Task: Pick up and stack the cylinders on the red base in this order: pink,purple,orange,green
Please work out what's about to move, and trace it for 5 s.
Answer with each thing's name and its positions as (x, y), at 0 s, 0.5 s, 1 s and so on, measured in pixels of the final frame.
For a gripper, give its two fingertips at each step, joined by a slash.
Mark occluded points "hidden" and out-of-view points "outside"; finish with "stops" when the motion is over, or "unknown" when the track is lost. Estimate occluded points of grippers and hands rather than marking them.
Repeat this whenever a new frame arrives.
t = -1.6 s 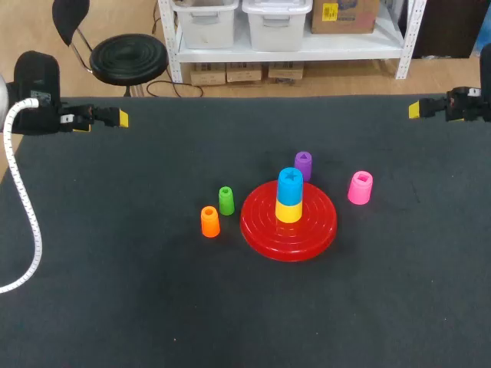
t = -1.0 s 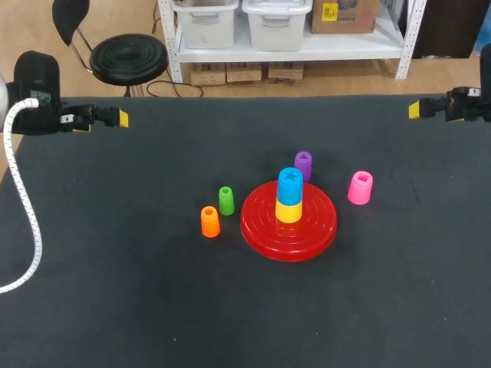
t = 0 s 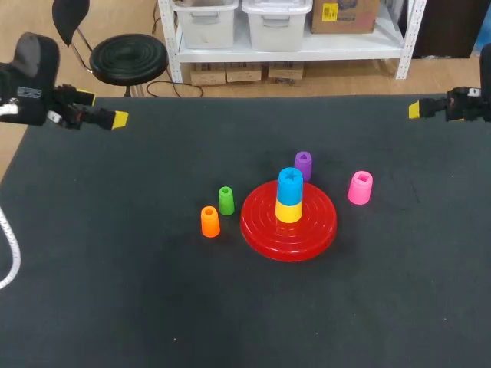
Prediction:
robot's left gripper: (93, 100)/(123, 119) (107, 98)/(116, 131) (122, 93)/(132, 135) (131, 97)/(128, 137) (145, 109)/(139, 144) (145, 120)/(140, 157) stops
robot's right gripper: (413, 114)/(447, 116) (413, 114)/(447, 116) (413, 114)/(447, 116) (413, 114)/(447, 116) (413, 114)/(447, 116) (413, 114)/(447, 116) (413, 114)/(447, 116) (403, 122)/(438, 113) (388, 128)/(427, 109) (369, 157)/(405, 132) (365, 172)/(395, 145)

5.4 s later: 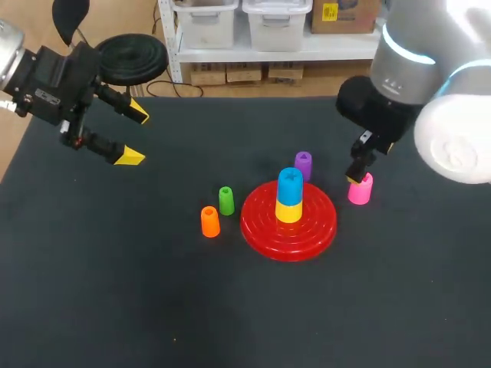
pink cylinder: (361, 188) (361, 188) (361, 188) (361, 188) (361, 188) (361, 188) (361, 188) (361, 188) (359, 189) (363, 181) (370, 157)
robot's right gripper: (356, 182)/(382, 151) (357, 192)/(383, 165) (353, 194)/(378, 166) (354, 197)/(377, 169) (353, 198)/(376, 171) (352, 200)/(374, 172) (351, 202)/(373, 174) (351, 202)/(373, 174) (357, 195)/(367, 182) (358, 190)/(368, 178) (373, 162)/(385, 151)

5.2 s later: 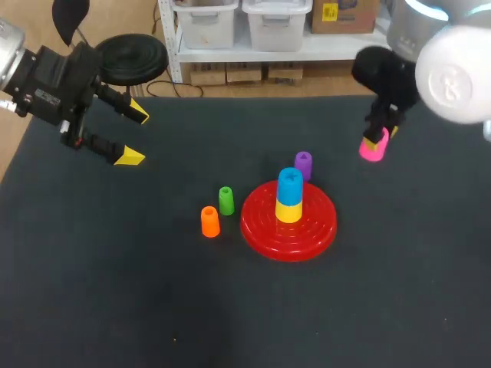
pink cylinder: (374, 144) (349, 124) (324, 127) (312, 144) (300, 160) (296, 161) (293, 161) (292, 163) stops
robot's right gripper: (372, 146)/(384, 136) (348, 127)/(359, 116) (323, 131)/(334, 118) (314, 146)/(324, 133) (300, 164)/(309, 151) (296, 165)/(304, 152) (293, 164)/(301, 152) (292, 167)/(300, 155) stops

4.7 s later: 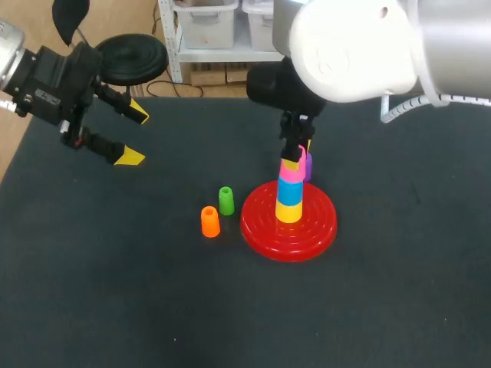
robot's right gripper: (293, 168)/(301, 154) (293, 171)/(300, 158) (292, 174)/(299, 159) (293, 175)/(300, 162) (290, 169)/(298, 155) (290, 161)/(309, 131) (319, 139)/(343, 109) (320, 124)/(343, 95) (309, 112)/(329, 83) (319, 132)/(333, 104) (312, 143)/(328, 113)

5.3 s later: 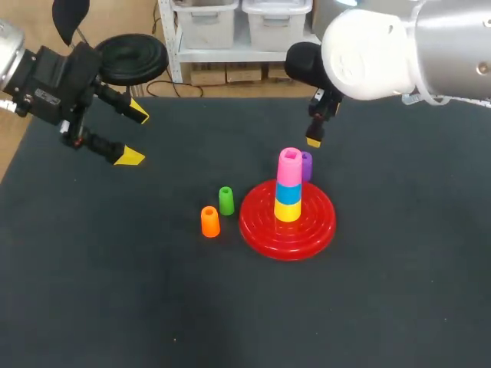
purple cylinder: (303, 166) (303, 166) (303, 166) (303, 166) (303, 166) (303, 166) (303, 166) (303, 166) (303, 165) (304, 162) (307, 149)
robot's right gripper: (315, 144)/(330, 114) (313, 149)/(327, 119) (306, 154)/(317, 125) (300, 160)/(309, 131) (297, 167)/(305, 138) (297, 169)/(305, 141) (297, 170)/(305, 142) (296, 171)/(304, 144) (297, 167)/(303, 150) (296, 163)/(300, 153) (303, 150)/(307, 139)

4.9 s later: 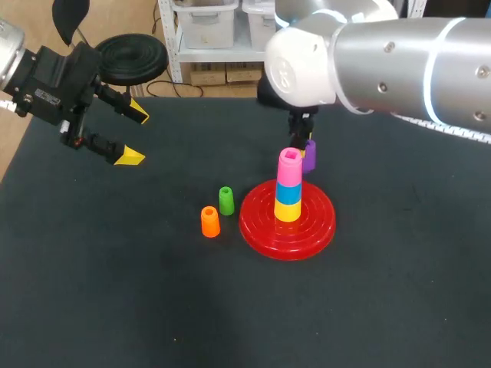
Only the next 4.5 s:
purple cylinder: (307, 156) (309, 122) (309, 93) (301, 85) (293, 83) (292, 101) (290, 119) (289, 129) (289, 134) (289, 140)
robot's right gripper: (300, 155)/(304, 145) (315, 122)/(320, 111) (299, 90)/(304, 78) (289, 73)/(294, 59) (289, 80)/(295, 67) (286, 99)/(291, 84) (282, 120)/(287, 105) (286, 137)/(290, 123) (285, 140)/(289, 127) (282, 140)/(286, 128)

